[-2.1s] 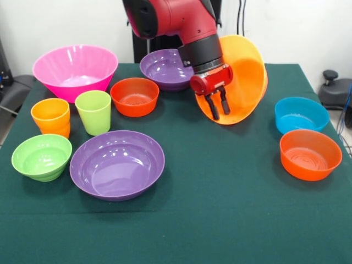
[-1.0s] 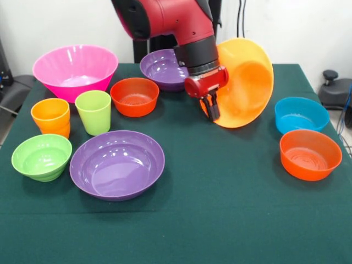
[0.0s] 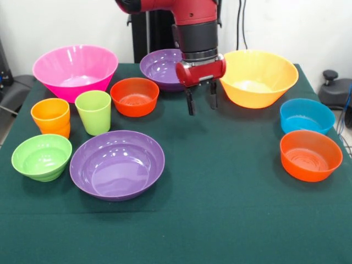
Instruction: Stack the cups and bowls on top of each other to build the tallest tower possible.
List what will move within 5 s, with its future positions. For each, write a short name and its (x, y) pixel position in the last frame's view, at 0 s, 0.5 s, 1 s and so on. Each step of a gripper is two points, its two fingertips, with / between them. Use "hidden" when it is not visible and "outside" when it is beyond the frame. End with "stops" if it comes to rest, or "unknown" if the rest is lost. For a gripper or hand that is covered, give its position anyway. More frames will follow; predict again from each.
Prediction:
large orange bowl: (256, 79) (256, 79) (256, 79) (256, 79) (256, 79) (256, 79) (252, 79) stops
gripper: (212, 109)/(197, 113) (217, 106)/(202, 111) (229, 82)/(213, 87) (235, 69)/(219, 74) (248, 73)/(234, 79) (249, 77)/(236, 82) (237, 77)/(224, 82) (235, 70)/(220, 74) (240, 69)/(224, 73) (239, 72)/(224, 77) (247, 86)/(234, 90)

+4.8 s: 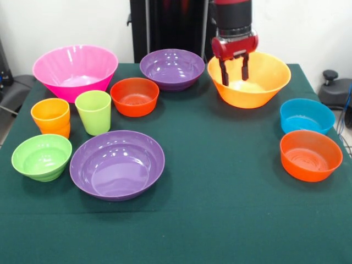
large orange bowl: (249, 79) (249, 79) (246, 80) (244, 81) (228, 81) (224, 94) (223, 95) (216, 101) (210, 107) (208, 108) (205, 112)
gripper: (245, 82)/(232, 87) (244, 90)/(231, 94) (239, 92)/(225, 95) (239, 94)/(226, 97) (235, 110)/(221, 113) (232, 119)/(218, 122) (231, 120)/(216, 124) (218, 126)/(203, 129) (213, 130)/(197, 132) (215, 131)/(198, 134) (214, 138)/(198, 140)

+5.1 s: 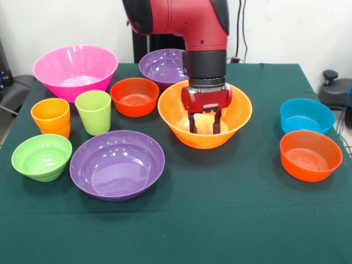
large orange bowl: (205, 113) (201, 119) (201, 120) (201, 120) (201, 120) (202, 120) stops
gripper: (214, 138)/(198, 141) (213, 146)/(196, 149) (213, 146)/(196, 149) (204, 135)/(185, 137) (214, 136)/(196, 139) (231, 137)/(213, 141) (237, 135)/(218, 139) (243, 133)/(223, 137) (246, 141)/(226, 145) (242, 146)/(221, 150) (224, 155)/(201, 158)

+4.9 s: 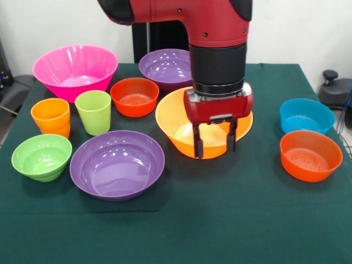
gripper: (227, 154)/(204, 157) (206, 156)/(183, 158) (171, 153)/(149, 154) (150, 151)/(128, 150) (146, 153)/(124, 152) (146, 153)/(125, 152) (149, 153)/(127, 152) (152, 155)/(130, 155) (156, 158)/(134, 157) (164, 158)/(142, 158) (179, 159)/(157, 159)

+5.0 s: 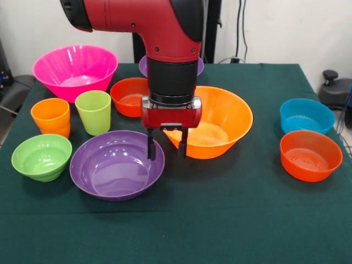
wide purple bowl: (117, 166) (119, 165) (125, 164) (122, 168) (114, 172) (114, 172) (114, 172) (114, 172) (119, 170) (140, 165) (138, 165)
gripper: (179, 159)/(157, 159) (187, 170)/(166, 171) (189, 173)/(169, 174) (180, 173)/(159, 173) (173, 169)/(150, 169) (170, 166)/(147, 166) (173, 167)/(150, 167) (174, 168)/(152, 167) (181, 177)/(159, 177) (184, 185)/(164, 185) (184, 185)/(163, 185)

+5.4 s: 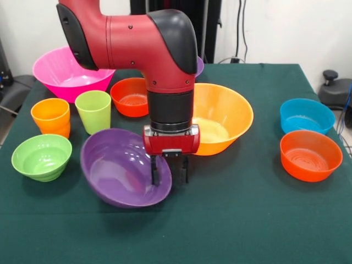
wide purple bowl: (126, 168) (114, 173) (109, 175) (109, 175) (109, 175) (105, 176) (103, 176) (101, 173) (107, 161) (120, 154) (134, 119)
gripper: (182, 184)/(161, 184) (166, 179)/(144, 178) (160, 177)/(138, 176) (161, 177)/(140, 177) (163, 177)/(141, 177) (152, 177)/(152, 177) (152, 177)/(152, 177) (149, 165)/(149, 165) (147, 143)/(147, 143) (161, 140)/(161, 140) (175, 105)/(175, 105)

